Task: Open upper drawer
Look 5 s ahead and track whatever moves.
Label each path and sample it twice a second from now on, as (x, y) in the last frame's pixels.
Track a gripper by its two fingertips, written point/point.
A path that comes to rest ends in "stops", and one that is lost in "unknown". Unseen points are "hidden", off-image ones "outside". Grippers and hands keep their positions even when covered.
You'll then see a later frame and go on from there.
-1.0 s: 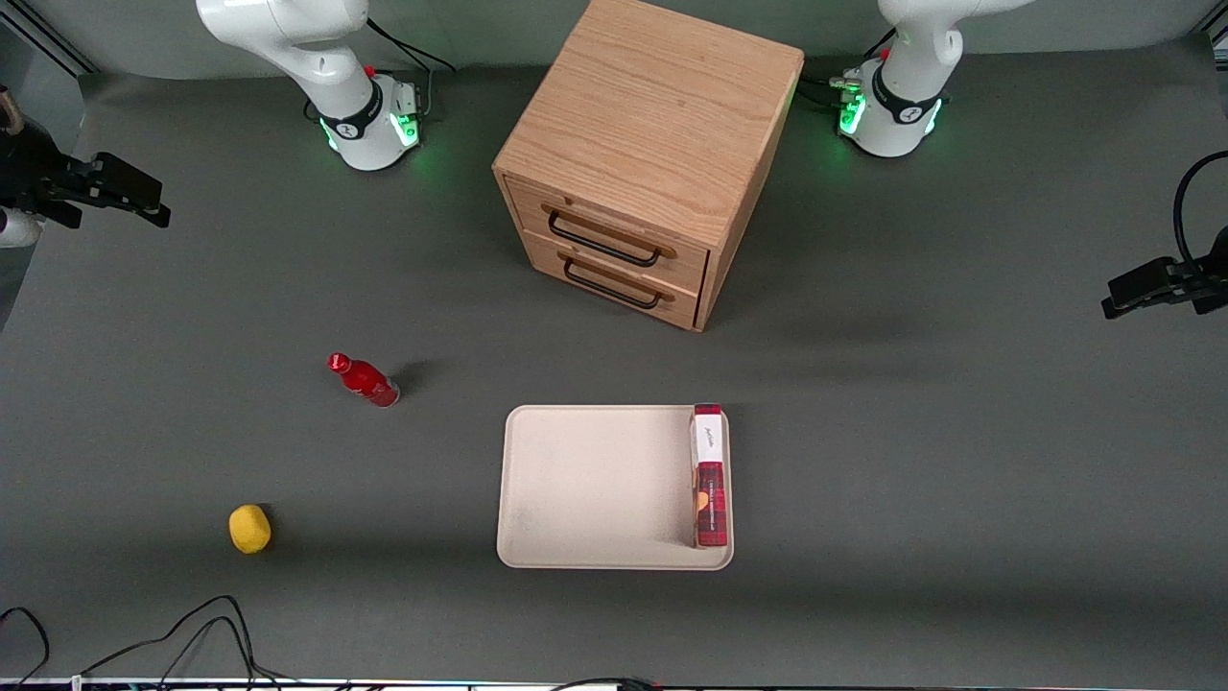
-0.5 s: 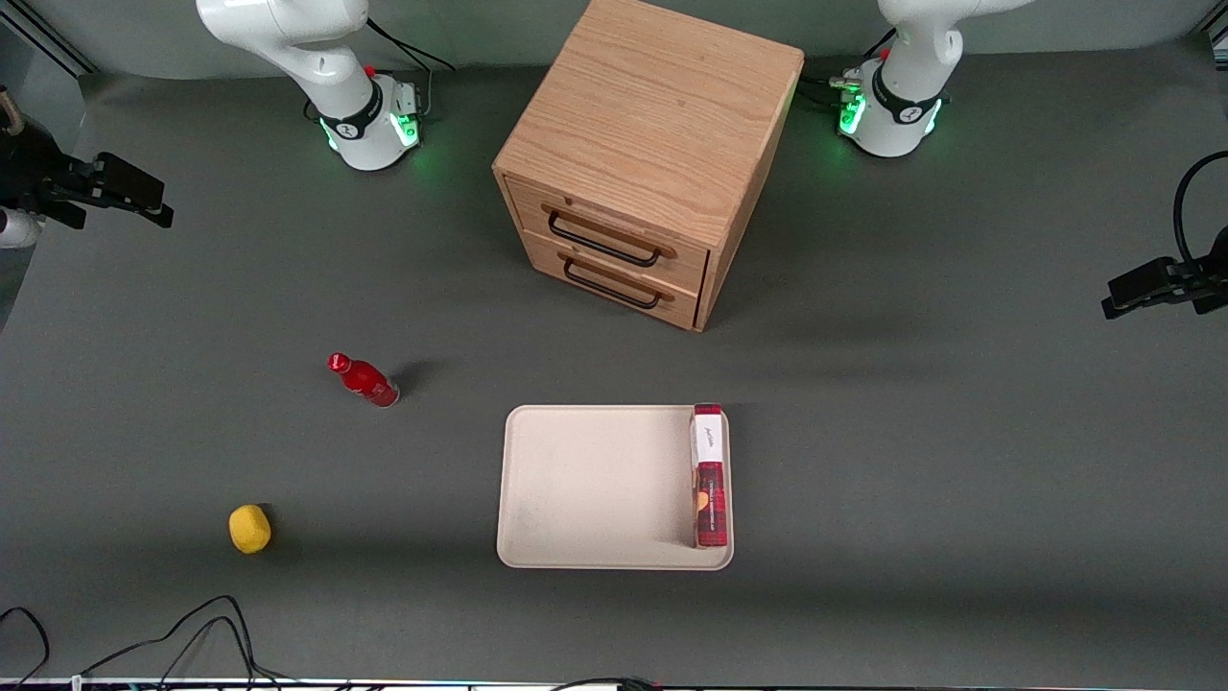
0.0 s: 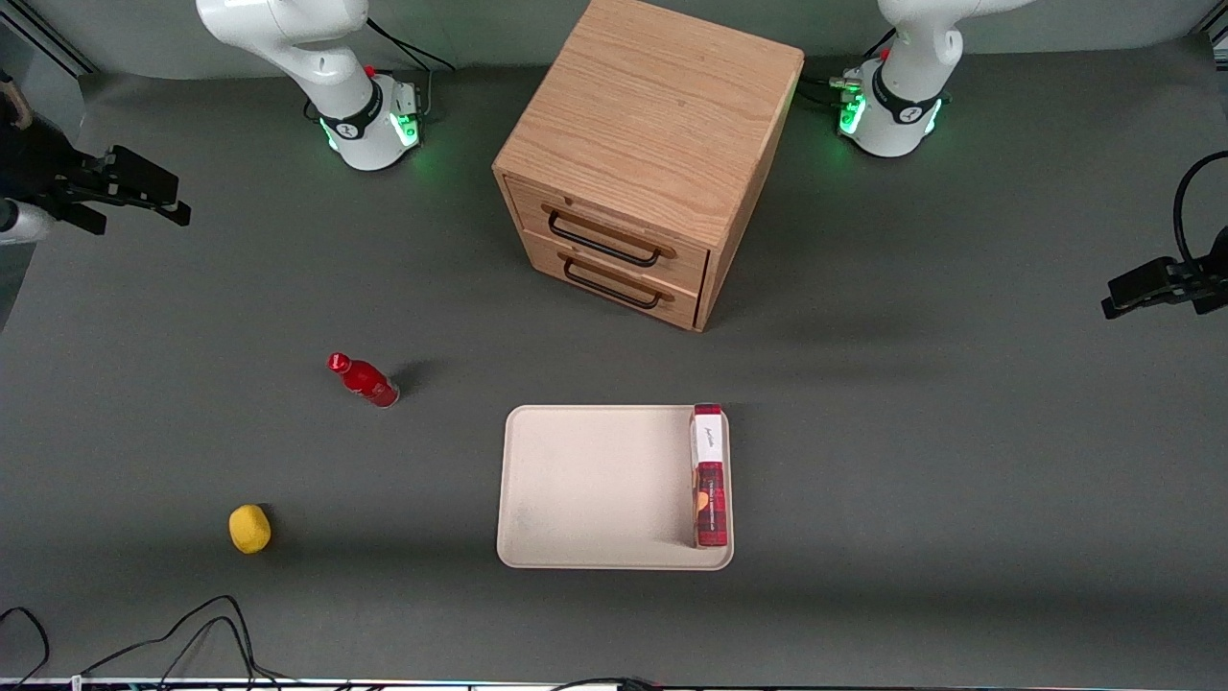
gripper: (109, 228)/(187, 219) (227, 257)/(284, 209) (402, 258)/(442, 201) (487, 287)/(523, 231) (555, 297)/(588, 244) (573, 286)/(604, 235) (577, 280)/(607, 229) (574, 288)/(604, 238) (575, 287)/(606, 237) (573, 295)/(603, 246) (561, 316)/(594, 268)

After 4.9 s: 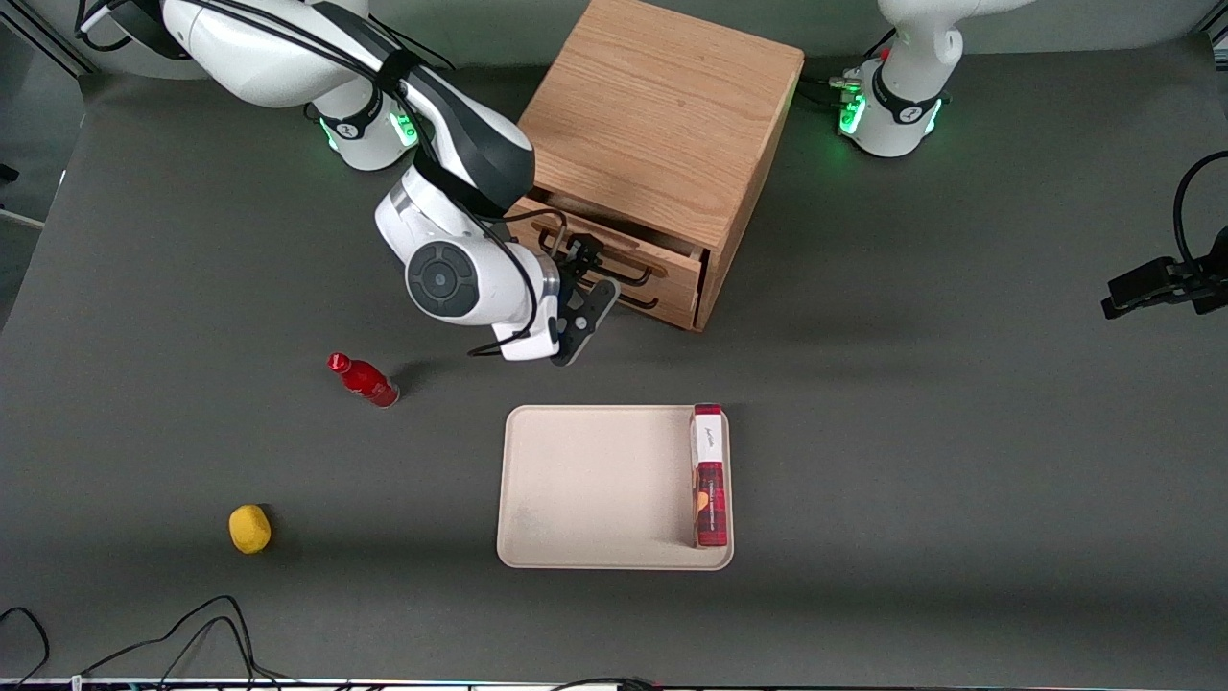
wooden upper drawer with black handle: (631, 186) (622, 205) (614, 223) (605, 244) (596, 258) (589, 273) (581, 289) (575, 302) stops
gripper: (564, 311)/(596, 263) (552, 333)/(586, 286) (542, 353)/(578, 307) (526, 375)/(563, 330) (507, 390)/(544, 344) (501, 407)/(538, 361) (493, 422)/(531, 376) (480, 441)/(518, 395) (481, 444)/(519, 397) (441, 415)/(488, 353) (168, 312)/(250, 258)

